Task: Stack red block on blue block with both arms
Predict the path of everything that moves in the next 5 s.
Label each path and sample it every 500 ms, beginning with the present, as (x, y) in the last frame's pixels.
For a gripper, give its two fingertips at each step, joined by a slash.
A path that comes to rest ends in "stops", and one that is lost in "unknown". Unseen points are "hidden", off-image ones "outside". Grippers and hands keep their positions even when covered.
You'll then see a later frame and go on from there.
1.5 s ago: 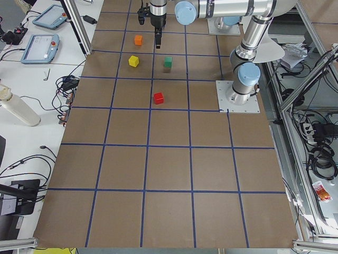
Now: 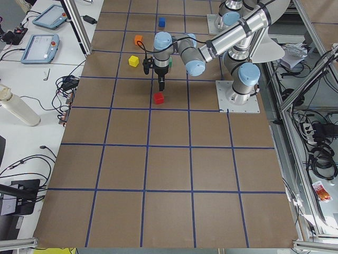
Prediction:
red block: (158, 98) (158, 99) (158, 99) (157, 98) (155, 78) (153, 58) (152, 46) (154, 45) (157, 46) stops
robot's left gripper: (162, 91)/(160, 80) (162, 97)/(161, 86) (162, 103)/(161, 93) (158, 101)/(157, 95) (146, 79)/(146, 73) (148, 58)/(149, 52) (153, 49)/(154, 44) (157, 48)/(158, 43) (158, 48)/(159, 41) (152, 44)/(153, 34) (143, 42)/(143, 31)
robot's right gripper: outside outside outside outside outside outside outside outside outside outside (159, 13)/(161, 6)

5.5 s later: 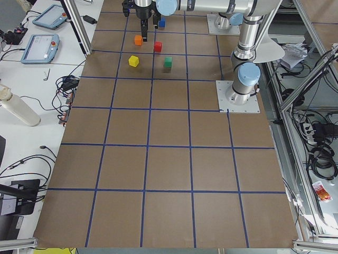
red block: (158, 47) (158, 47) (158, 45) (157, 43) (157, 39) (159, 28) (160, 18) (161, 14) (161, 14) stops
robot's left gripper: (145, 42)/(145, 31) (149, 44)/(149, 33) (152, 46)/(151, 35) stops
robot's right gripper: (157, 31)/(159, 23) (154, 44)/(157, 36) (154, 50)/(157, 42) (155, 50)/(158, 45) (154, 39)/(156, 34) (158, 19)/(160, 14) (160, 14)/(161, 10) (159, 14)/(159, 10) (158, 16)/(159, 12) stops

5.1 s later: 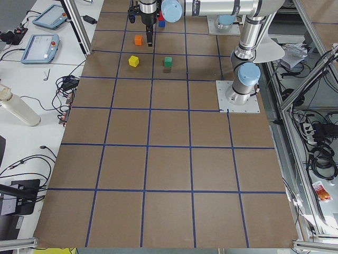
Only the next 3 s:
robot's right gripper: (158, 18)/(159, 14) (158, 18)/(159, 15) (159, 19)/(160, 14) (157, 17)/(159, 11) (156, 2)/outside (156, 3)/outside outside

